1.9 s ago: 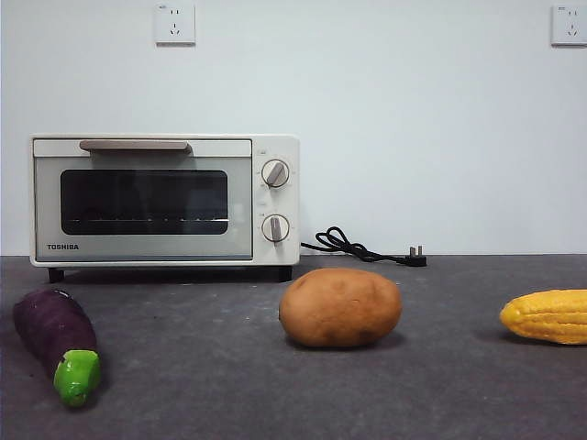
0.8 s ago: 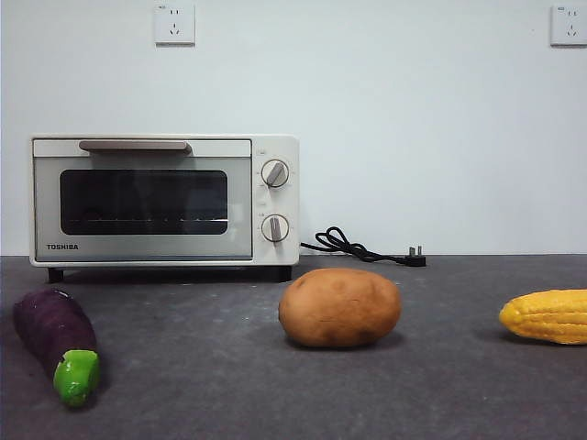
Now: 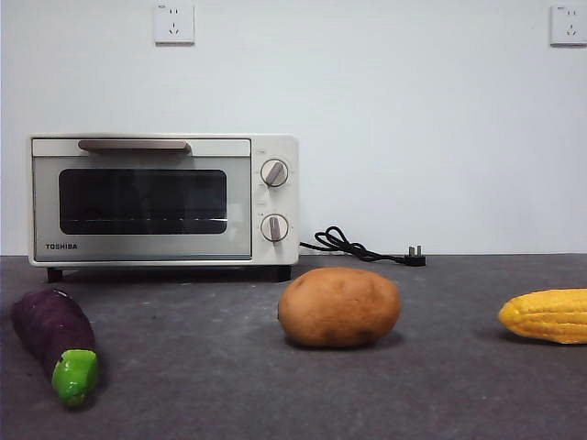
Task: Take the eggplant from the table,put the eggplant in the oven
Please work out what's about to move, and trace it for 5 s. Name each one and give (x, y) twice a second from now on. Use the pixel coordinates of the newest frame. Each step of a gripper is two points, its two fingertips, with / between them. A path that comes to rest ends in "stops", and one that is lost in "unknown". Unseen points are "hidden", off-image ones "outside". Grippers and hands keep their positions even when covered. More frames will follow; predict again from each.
toaster oven door: (143, 199) (143, 199) (143, 199) (143, 199) (142, 199) (136, 200) (123, 224) (117, 253) (115, 269) stops
left gripper: outside (88, 95)/(91, 91) (94, 117)/(98, 114) (107, 136)/(111, 132) (125, 141)/(130, 137) (158, 151)/(163, 147) (174, 182)/(180, 176) (161, 95)/(167, 91) outside outside outside

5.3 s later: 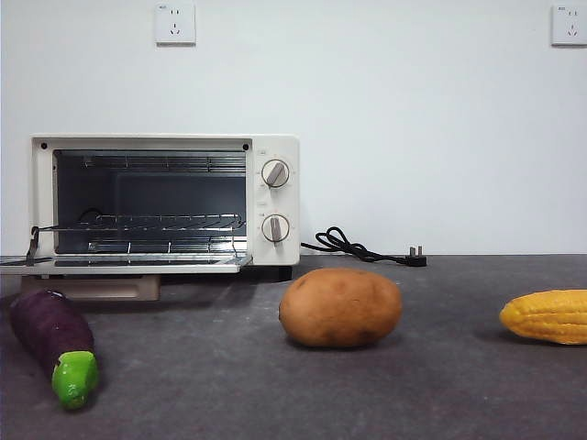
purple eggplant with green stem: (54, 339) (54, 339) (54, 339) (54, 339) (38, 346) (30, 208) (86, 162) (122, 187) (148, 199) (184, 203) (185, 210)
right gripper: outside (0, 48)/(146, 139) (0, 241)/(116, 301) (6, 352)/(125, 353) (18, 386)/(91, 367) (19, 232)/(63, 235) (72, 176)/(103, 190) (103, 198)/(126, 211) (129, 209)/(146, 220) (163, 201)/(186, 219) (158, 192)/(197, 219)

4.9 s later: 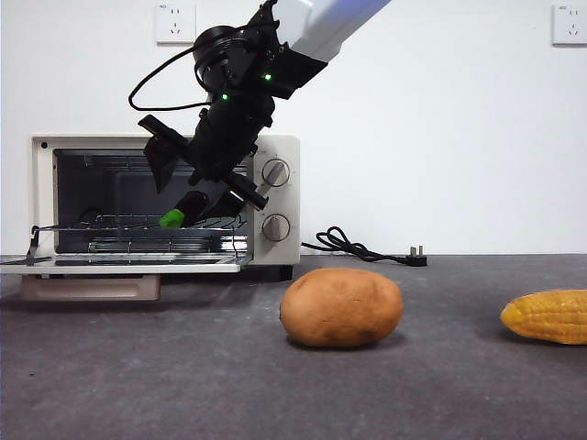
right gripper: (159, 192)/(197, 219) (160, 180)/(202, 204) (170, 112)/(220, 134) (182, 37)/(234, 63) outside outside outside outside outside outside outside

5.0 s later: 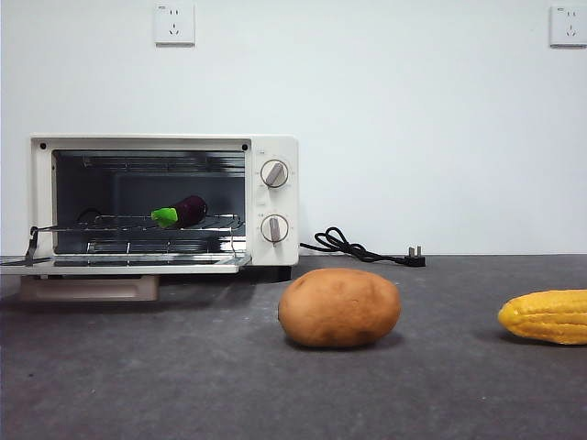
purple eggplant with green stem: (183, 212) (183, 212) (183, 212) (183, 212) (183, 212) (183, 212) (185, 209) (190, 200) (194, 199) (199, 204) (201, 206)
toaster oven door: (115, 269) (115, 269) (115, 269) (115, 269) (115, 269) (115, 268) (118, 258) (127, 221) (135, 204) (142, 199) (143, 199)
left gripper: outside outside outside outside outside outside outside (16, 238)/(19, 233) (34, 184)/(37, 178) (57, 177)/(61, 172) (63, 167)/(66, 162)

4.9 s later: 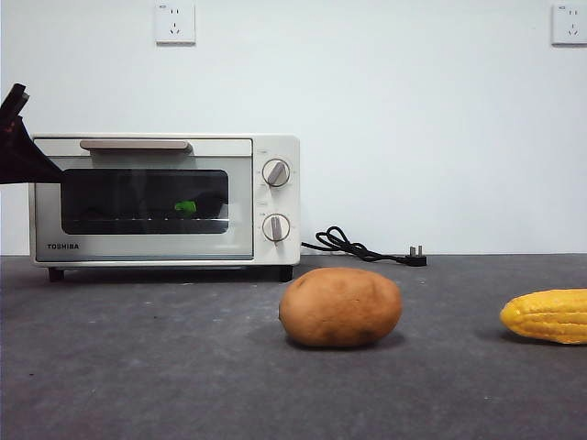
left gripper: (63, 181)/(66, 176) (61, 111)/(65, 106) outside outside outside outside outside outside outside outside outside

